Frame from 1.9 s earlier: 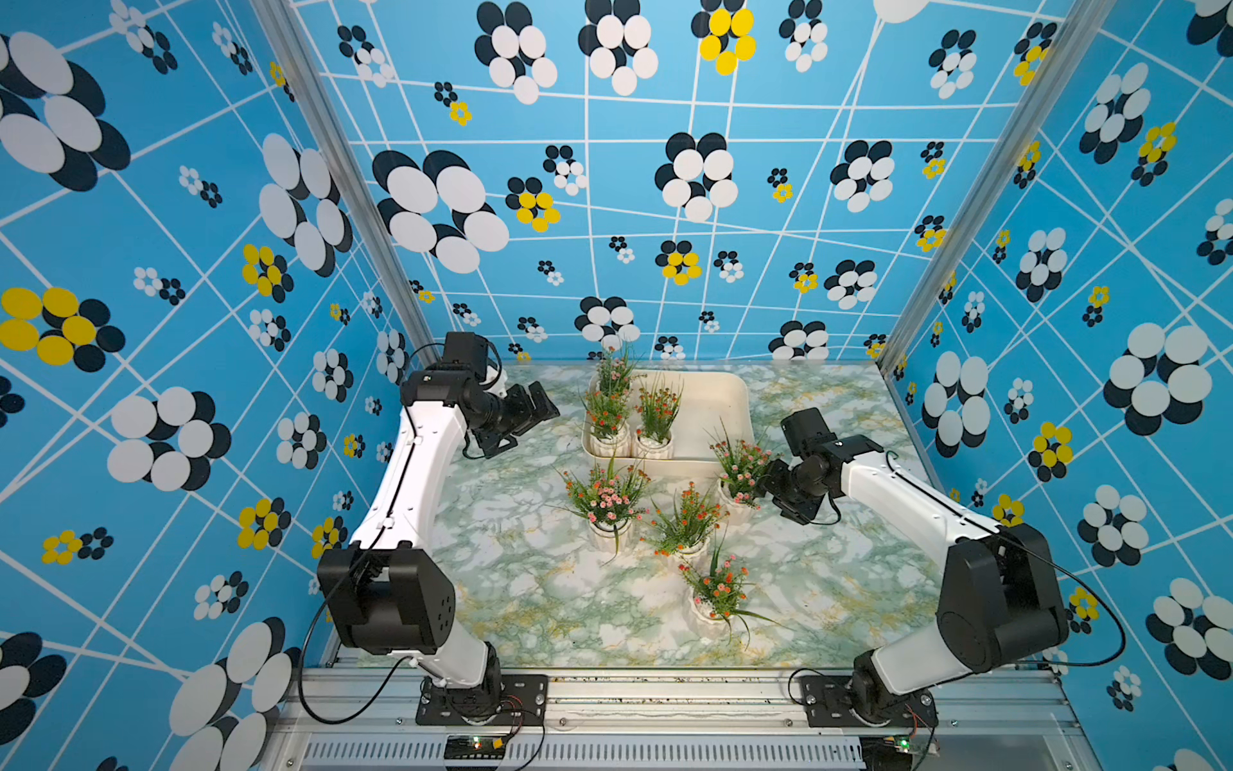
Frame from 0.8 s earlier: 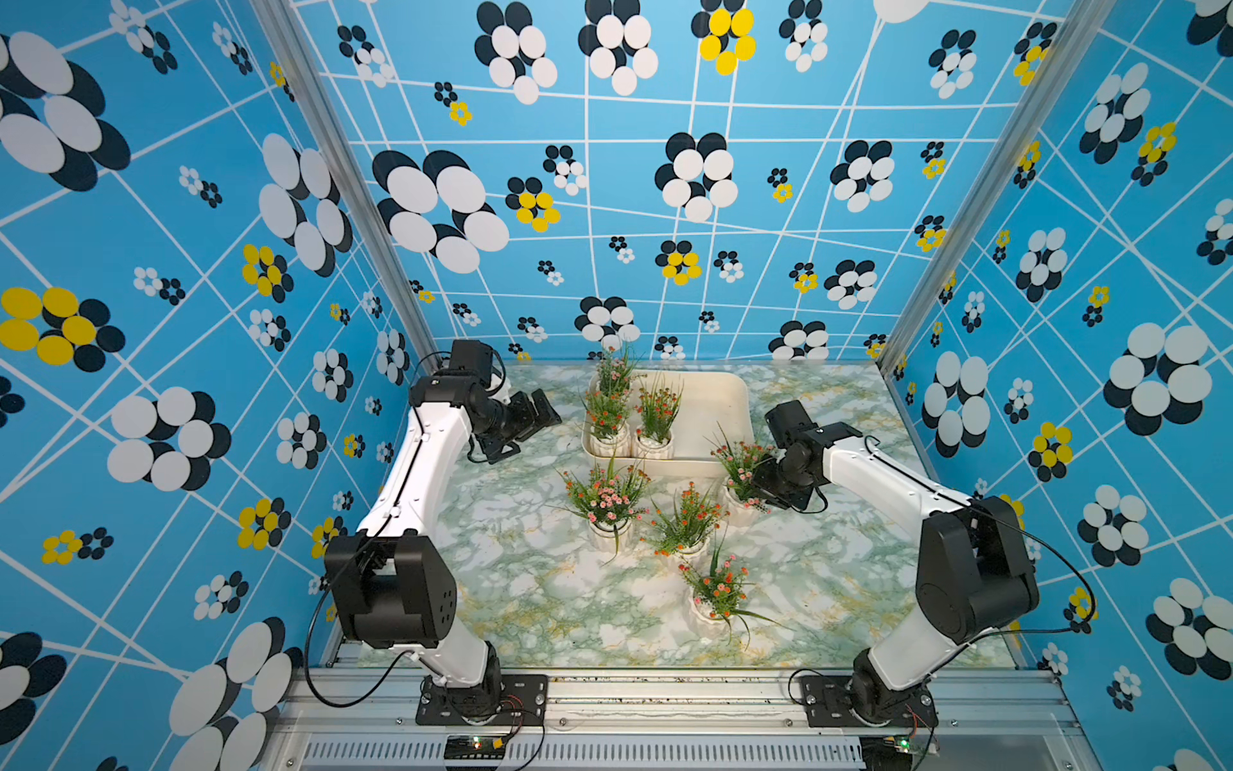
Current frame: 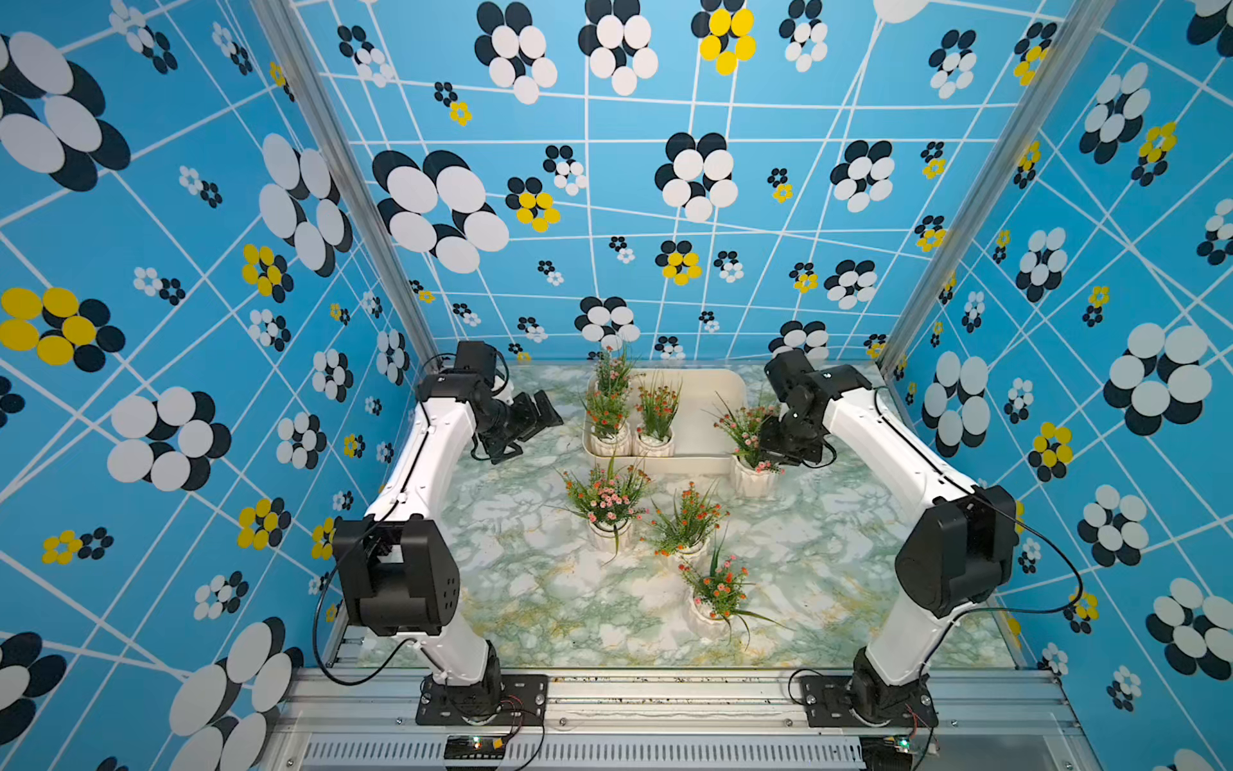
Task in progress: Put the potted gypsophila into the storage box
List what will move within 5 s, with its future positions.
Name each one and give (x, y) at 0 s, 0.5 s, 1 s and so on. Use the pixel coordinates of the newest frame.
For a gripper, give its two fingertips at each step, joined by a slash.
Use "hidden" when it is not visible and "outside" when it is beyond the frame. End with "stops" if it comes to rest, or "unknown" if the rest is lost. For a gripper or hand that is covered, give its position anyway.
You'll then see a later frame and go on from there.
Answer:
potted gypsophila with pale pink flowers: (751, 455) (738, 407) (723, 387) (709, 381) (690, 380) (670, 379) (658, 378) stops
robot's left gripper: (523, 449)/(561, 421) (521, 447)/(560, 419) (518, 449)/(557, 420) (513, 454)/(552, 426) (510, 459)/(548, 430) (507, 460)/(546, 431) (508, 462)/(546, 433) (507, 462)/(545, 433) (491, 500)/(530, 466) (505, 574)/(550, 541) (540, 570)/(584, 538)
robot's right gripper: (774, 460)/(777, 461) (758, 403)/(762, 404) (736, 400)/(739, 402) (710, 393)/(712, 395) (683, 390)/(685, 392) (669, 395)/(671, 397) (663, 385)/(669, 392) (658, 378)/(681, 402) (712, 377)/(740, 407) (757, 408)/(798, 434) (781, 449)/(824, 467)

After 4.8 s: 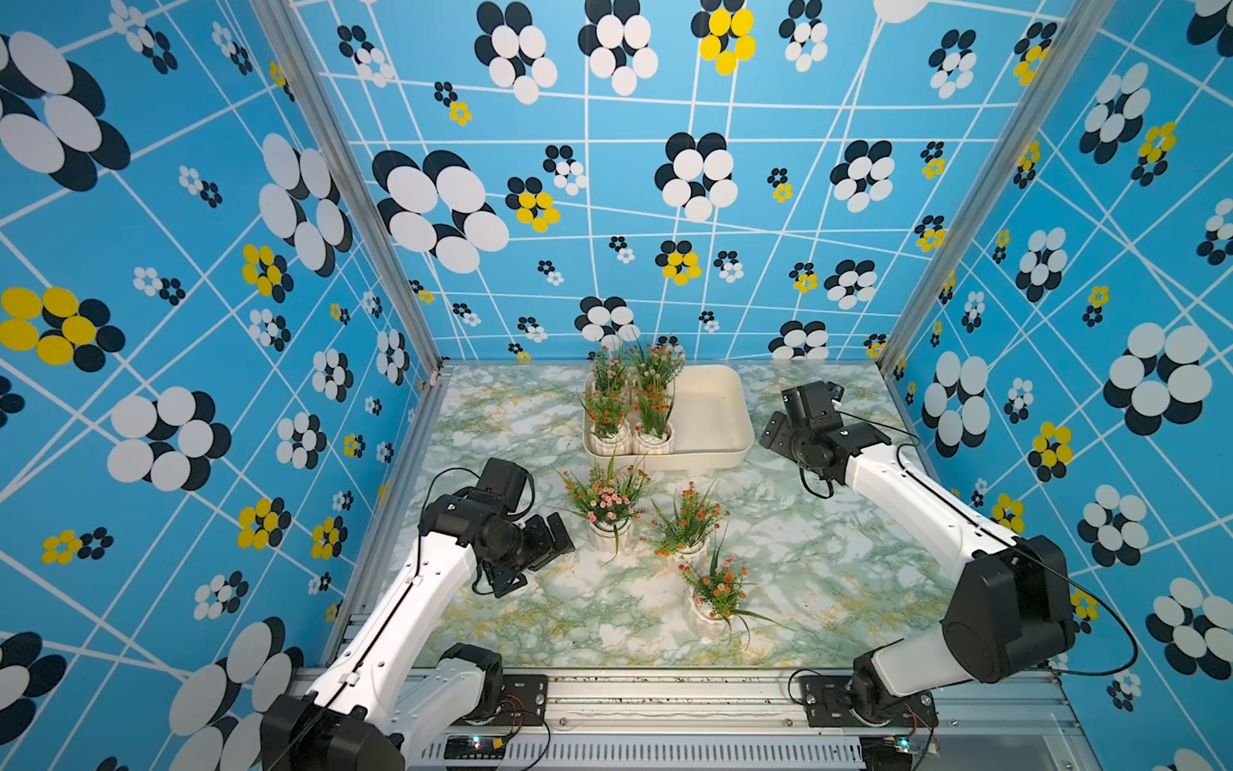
potted gypsophila with pink flowers: (609, 507) (609, 507) (609, 507) (609, 507) (609, 507) (608, 507) (605, 506) (607, 489) (630, 441) (688, 411) (699, 407)
robot's left gripper: (528, 580)/(573, 548) (551, 563)/(592, 529) (563, 557)/(600, 525) (571, 546)/(595, 527) (579, 536)/(592, 527) (584, 531)/(590, 527) (580, 532)/(584, 529) (576, 520)/(580, 518) (600, 450)/(604, 449) (659, 422)/(663, 422) (674, 416)/(678, 415)
robot's right gripper: (773, 433)/(817, 454) (792, 465)/(833, 482) (784, 473)/(823, 489) (780, 476)/(818, 490) (777, 476)/(814, 490) stops

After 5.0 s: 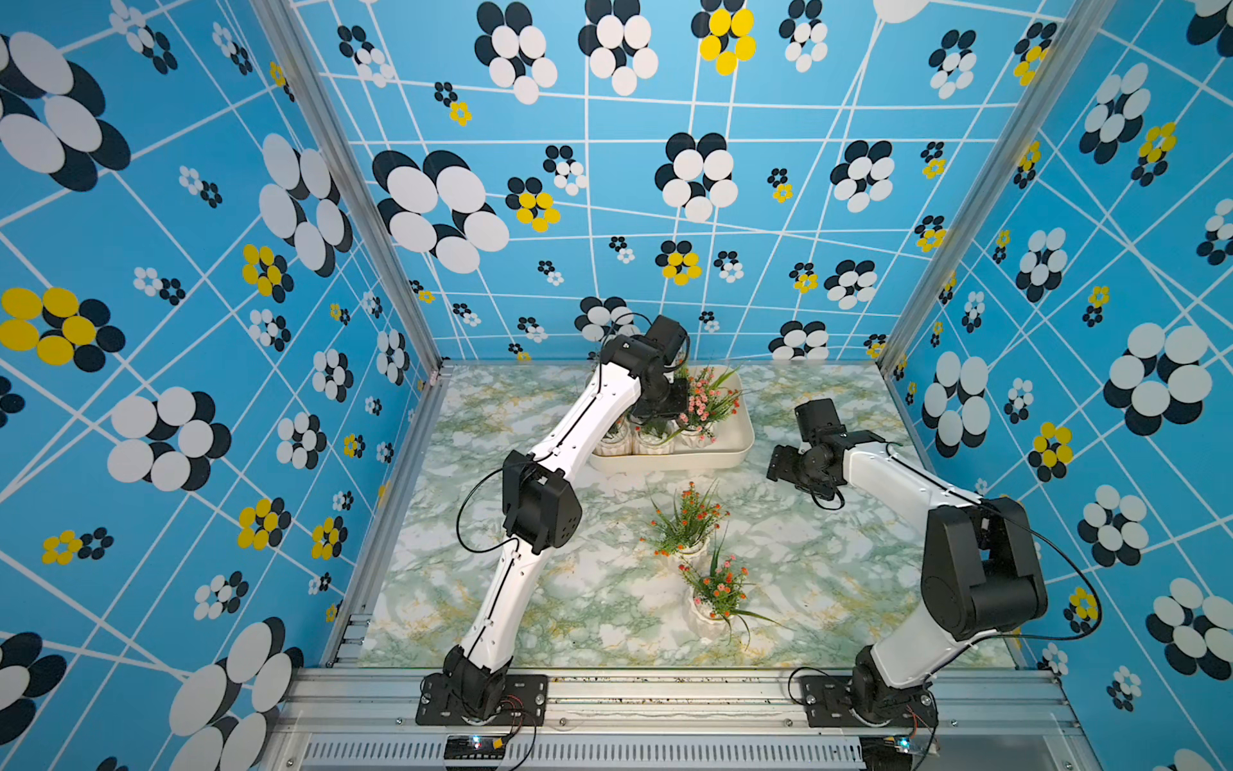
robot's left gripper: (674, 416)/(678, 415) (676, 425)/(680, 425) (678, 432)/(681, 432) (679, 436)/(682, 436) (678, 436)/(688, 435) (672, 430)/(686, 429) (662, 398)/(680, 397) (628, 419)/(662, 417) (563, 452)/(610, 443) (555, 463)/(600, 452) (554, 463)/(599, 451)
robot's right gripper: (772, 472)/(808, 486) (774, 471)/(811, 485) (773, 471)/(809, 485) (773, 472)/(809, 486) (773, 472)/(809, 486) (773, 470)/(810, 483) (772, 482)/(810, 495) (736, 529)/(775, 536) (703, 533)/(740, 537) (698, 531)/(723, 534) (707, 526)/(709, 526)

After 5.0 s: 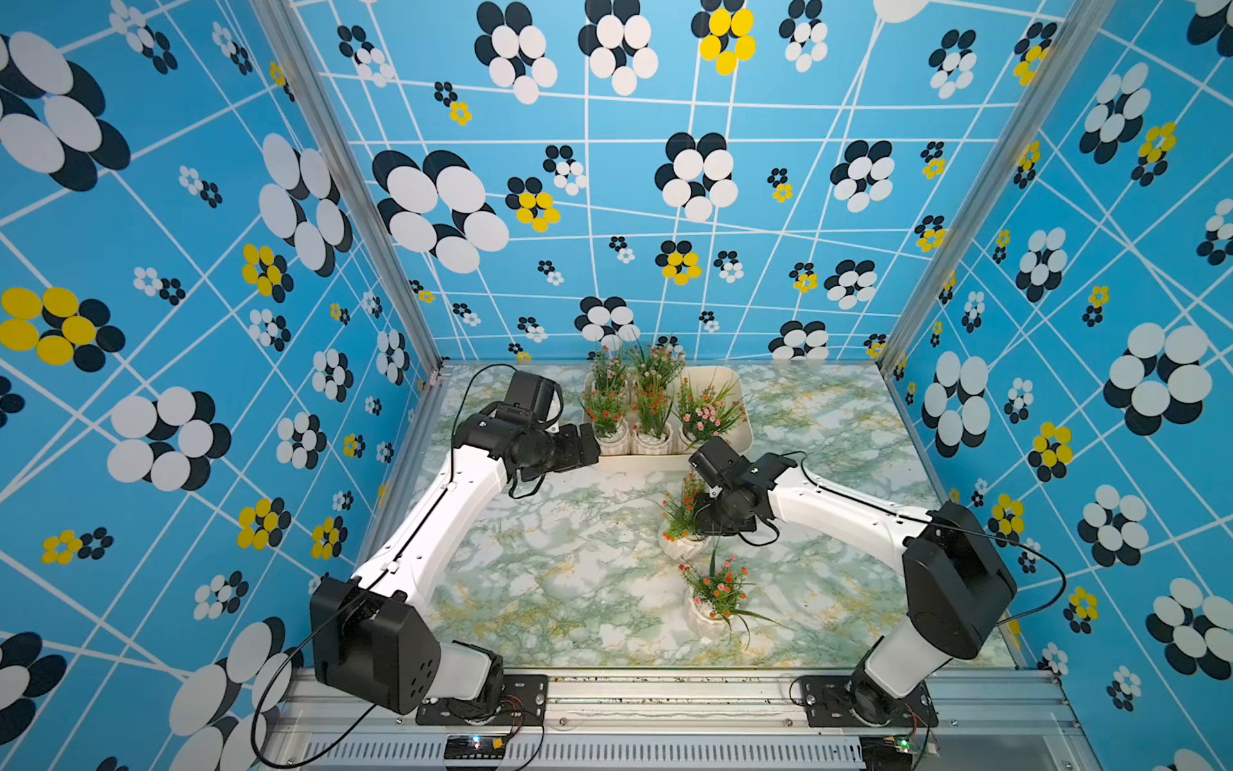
potted gypsophila with orange flowers: (682, 520) (687, 506) (736, 444) (761, 385) (761, 351) (721, 360) (711, 370) (703, 380) stops
robot's left gripper: (554, 463)/(599, 450) (559, 464)/(604, 451) (553, 452)/(597, 437) (530, 443)/(573, 424) (509, 441)/(551, 418) (514, 441)/(554, 418) (510, 441)/(550, 417) stops
robot's right gripper: (707, 526)/(708, 526) (709, 512)/(713, 512) (758, 456)/(761, 456) (786, 394)/(789, 395) (784, 362)/(786, 364) (740, 370)/(743, 372) (719, 383)/(722, 385) (710, 393)/(712, 394) (709, 392)/(711, 394) (706, 391)/(712, 395) (702, 384)/(712, 391)

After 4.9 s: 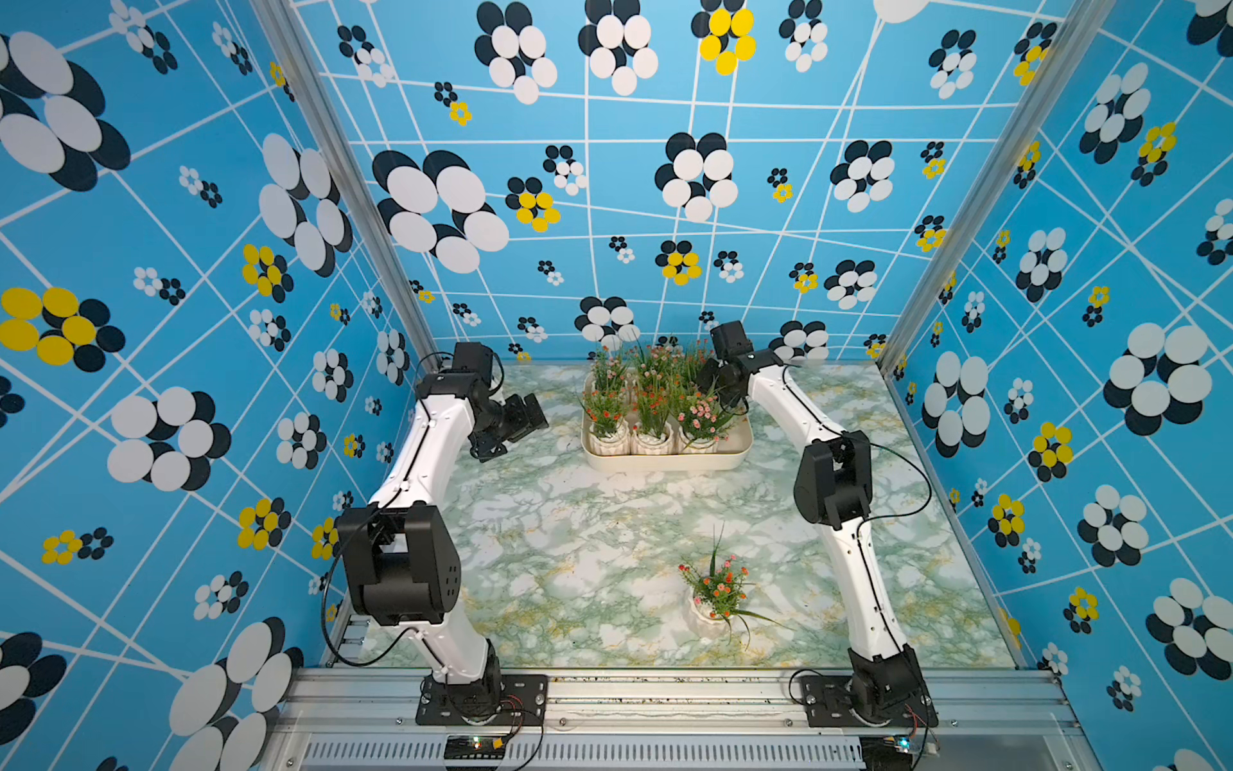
robot's left gripper: (508, 449)/(547, 424) (500, 443)/(539, 417) (501, 445)/(544, 422) (572, 543)/(622, 542) (607, 606)/(657, 616) (632, 600)/(684, 605) (649, 600)/(697, 604) (666, 596)/(699, 600) (674, 599)/(698, 603) (686, 599)/(696, 601) (692, 593)/(698, 594)
robot's right gripper: (702, 385)/(711, 392) (711, 350)/(735, 365) (746, 371)/(790, 390) (788, 484)/(838, 504) (782, 554)/(832, 572) (775, 571)/(824, 588) (767, 570)/(813, 588) stops

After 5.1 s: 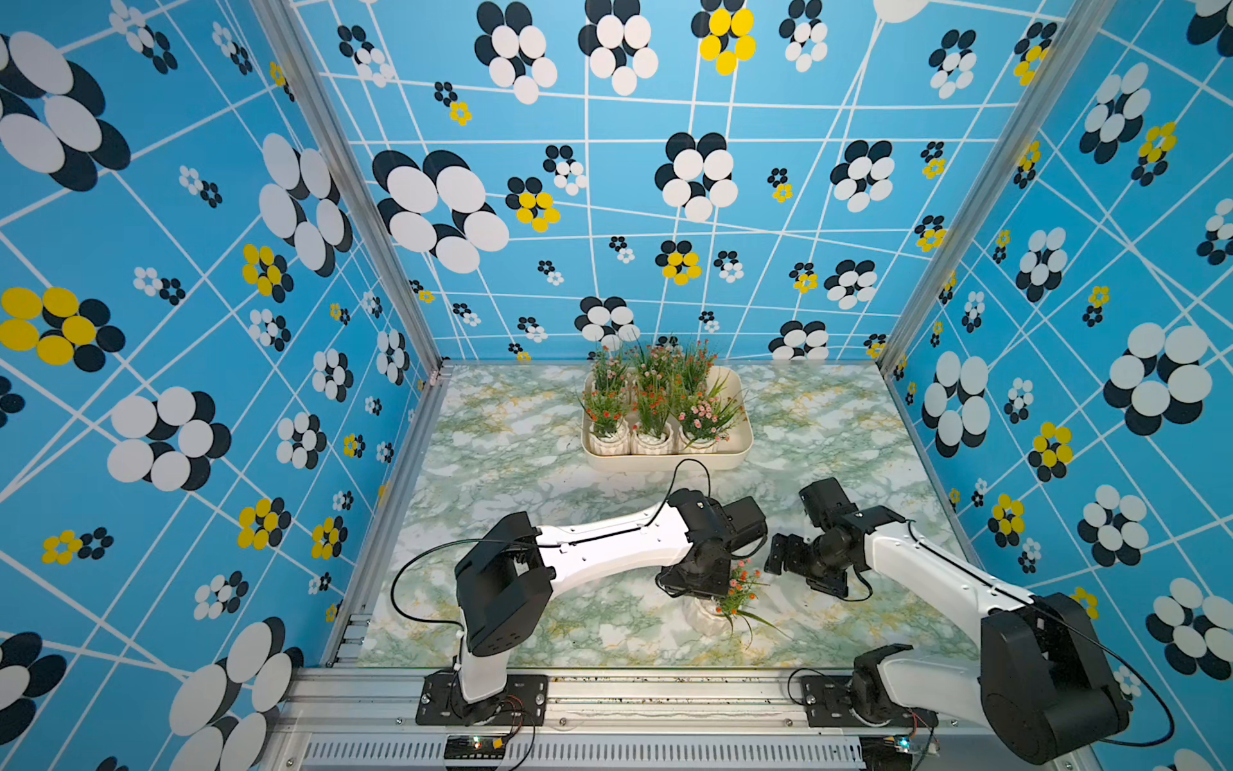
potted gypsophila with coral-red flowers: (724, 596) (715, 534) (719, 511) (713, 503) (713, 499) (713, 499) (711, 499) (709, 496) (727, 485) (766, 452) (773, 412)
robot's left gripper: (693, 590)/(699, 591) (692, 531)/(698, 531) (698, 506)/(704, 506) (683, 499)/(701, 497) (649, 470)/(681, 465) (590, 481)/(622, 471) (566, 491)/(595, 478) stops
robot's right gripper: (767, 569)/(811, 586) (767, 541)/(809, 557) (762, 522)/(799, 536) (755, 500)/(787, 512) (742, 492)/(768, 500) (727, 499)/(748, 505) (725, 496)/(734, 497) (729, 495)/(732, 495) (744, 487)/(746, 488) (797, 456)/(799, 457) (795, 408)/(798, 409)

